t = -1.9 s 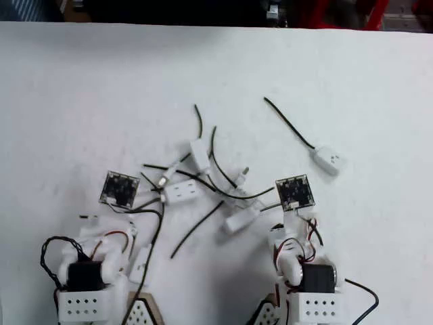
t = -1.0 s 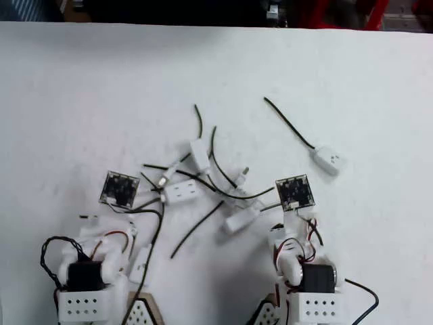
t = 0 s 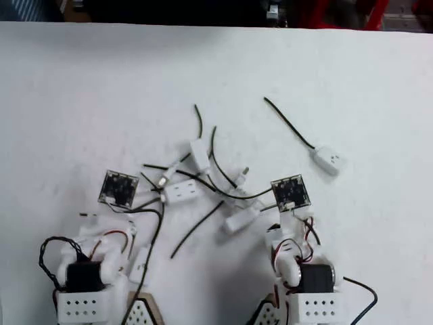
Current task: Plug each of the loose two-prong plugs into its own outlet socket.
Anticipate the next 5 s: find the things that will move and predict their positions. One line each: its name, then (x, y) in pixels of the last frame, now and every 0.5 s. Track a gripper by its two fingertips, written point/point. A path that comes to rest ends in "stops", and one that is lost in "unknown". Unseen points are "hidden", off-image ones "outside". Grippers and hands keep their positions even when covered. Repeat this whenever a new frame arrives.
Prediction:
white outlet socket with black cord: (200, 156) (200, 156) (200, 156) (200, 156) (200, 156) (205, 155) (208, 150) (211, 143) (214, 138) stops
white outlet socket with black cord: (242, 219) (242, 219) (242, 219) (242, 219) (242, 219) (240, 225) (235, 229) stops
white two-prong plug with black cord: (168, 175) (168, 175) (168, 175) (168, 175) (168, 175) (168, 175) (171, 170) (176, 170) (181, 170) stops
white two-prong plug with black cord: (231, 200) (231, 200) (231, 200) (231, 200) (231, 200) (230, 202) (235, 186) (246, 179) (255, 173) (259, 167) (264, 161)
left gripper: (119, 217)/(129, 219) (108, 217)/(118, 218) (102, 217)/(114, 217) (102, 217)/(120, 216) (103, 217)/(126, 216) (103, 217)/(126, 216) (103, 217)/(126, 216) (103, 217)/(126, 216) (103, 216)/(126, 216) (102, 215)/(125, 214) (101, 214)/(125, 212)
right gripper: (275, 225)/(283, 223) (283, 210)/(292, 208) (278, 199)/(289, 195) (255, 191)/(270, 186) (231, 183)/(251, 177) (237, 207)/(248, 200) (244, 185)/(254, 181) (258, 182)/(267, 180) (269, 178)/(278, 176) (270, 165)/(279, 163) (271, 153)/(280, 150)

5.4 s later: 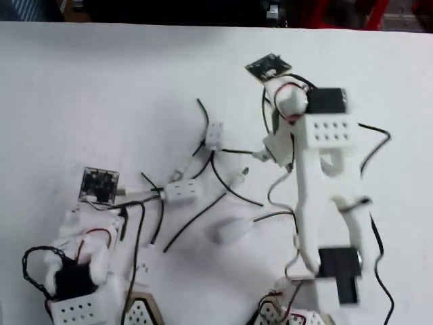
white two-prong plug with black cord: (275, 145) (275, 147) (275, 149) (277, 150) (278, 152) (277, 154) stops
white two-prong plug with black cord: (267, 156) (273, 173) (280, 190) (281, 193) (281, 193) hidden hidden hidden hidden hidden hidden
left gripper: (101, 213)/(124, 211) (105, 198)/(130, 199) (110, 183)/(136, 188) (139, 183)/(160, 196) (173, 188)/(189, 209) (164, 169)/(186, 184) (155, 159)/(178, 176) (165, 169)/(183, 186) (175, 178)/(188, 196) (185, 186)/(196, 202) (187, 182)/(201, 197)
right gripper: (272, 144)/(281, 140) (272, 149)/(281, 146) (272, 154)/(281, 152) (273, 156)/(282, 155) (273, 158)/(283, 157) stops

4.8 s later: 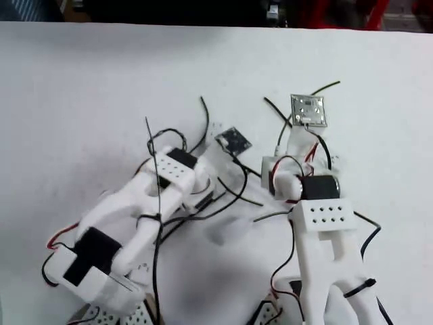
white outlet socket with black cord: hidden (190, 190) (187, 185) (187, 185) hidden hidden (200, 192) stops
white two-prong plug with black cord: (277, 156) (277, 156) (277, 156) (277, 156) (277, 156) (274, 155) (272, 153) (235, 167) (200, 191) (193, 197) (199, 190)
left gripper: (191, 188)/(202, 201) (181, 173)/(200, 192) (171, 150)/(195, 168) (181, 171)/(201, 188) (185, 175)/(197, 189) (181, 168)/(198, 183) (177, 161)/(199, 176) (145, 161)/(175, 171) (134, 162)/(165, 169) (138, 164)/(170, 172) (144, 166)/(176, 175)
right gripper: (272, 160)/(281, 160) (272, 160)/(281, 160) (272, 160)/(281, 160) (272, 160)/(281, 160) (272, 160)/(281, 160) (269, 156)/(281, 156) (265, 152)/(280, 152) (229, 169)/(244, 165) (195, 193)/(208, 186) (187, 198)/(200, 190) (192, 191)/(205, 184)

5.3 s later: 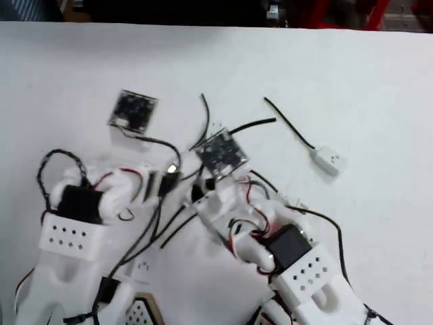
white outlet socket with black cord: (200, 192) (200, 192) (200, 192) (200, 192) (201, 191) (200, 192) (201, 193) (202, 189) (214, 148) (229, 105) (236, 99)
white two-prong plug with black cord: (202, 186) (205, 182) (207, 180) (210, 178) (212, 178) (213, 179) (214, 183) (215, 179) (229, 138) (244, 96) (249, 89)
left gripper: (149, 167)/(180, 177) (121, 170)/(154, 177) (106, 171)/(139, 177) (106, 172)/(140, 178) (107, 175)/(140, 181) (108, 177)/(141, 184) stops
right gripper: (196, 187)/(209, 180) (199, 183)/(211, 177) (202, 180)/(213, 175) (204, 180)/(216, 175) (207, 181)/(218, 175) (207, 182)/(219, 176) (208, 187)/(220, 181) (210, 183)/(222, 176) (223, 142)/(235, 137) (239, 100)/(250, 96) (245, 91)/(256, 89)

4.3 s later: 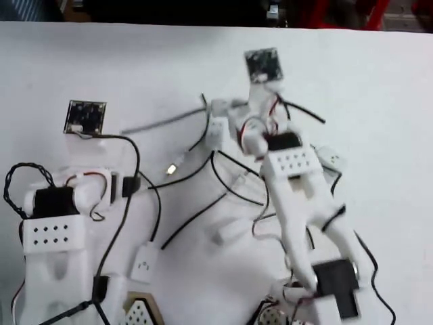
white outlet socket with black cord: (225, 107) (233, 102) (239, 97) stops
white two-prong plug with black cord: (242, 99) (247, 92) (250, 87) stops
left gripper: (108, 176)/(141, 183) (108, 178)/(141, 184) (107, 179)/(140, 185) (95, 179)/(128, 180) (83, 179)/(116, 176) stops
right gripper: (235, 104)/(248, 100) (242, 95)/(254, 92) (240, 94)/(252, 92) (202, 126)/(218, 121) (164, 158)/(185, 149) (178, 165)/(197, 156) (191, 172)/(209, 163) (199, 185)/(214, 177) (204, 199)/(216, 193) (208, 208)/(217, 204) (205, 196)/(214, 191)

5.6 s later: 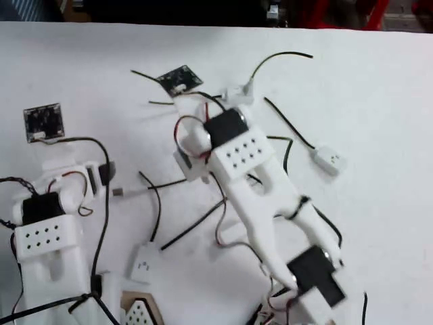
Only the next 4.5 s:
white outlet socket with black cord: hidden hidden (214, 137) (214, 137) hidden hidden hidden hidden (181, 148) (180, 149)
white two-prong plug with black cord: hidden (196, 166) (190, 188) (199, 188) (235, 168) (271, 149) (279, 145) (279, 145) (279, 145) (269, 148)
left gripper: (82, 173)/(114, 169) (103, 150)/(144, 145) (137, 149)/(184, 155) (153, 156)/(195, 172) (175, 145)/(212, 161) (197, 134)/(229, 149) (193, 134)/(220, 151) (184, 137)/(206, 155) (175, 139)/(191, 160) (144, 119)/(167, 138)
right gripper: (190, 168)/(200, 162) (189, 172)/(202, 165) (180, 186)/(198, 177) (189, 187)/(208, 175) (227, 163)/(243, 159) (264, 139)/(277, 143) (272, 134)/(284, 140) (272, 134)/(284, 140) (272, 134)/(284, 140) (259, 137)/(274, 140)

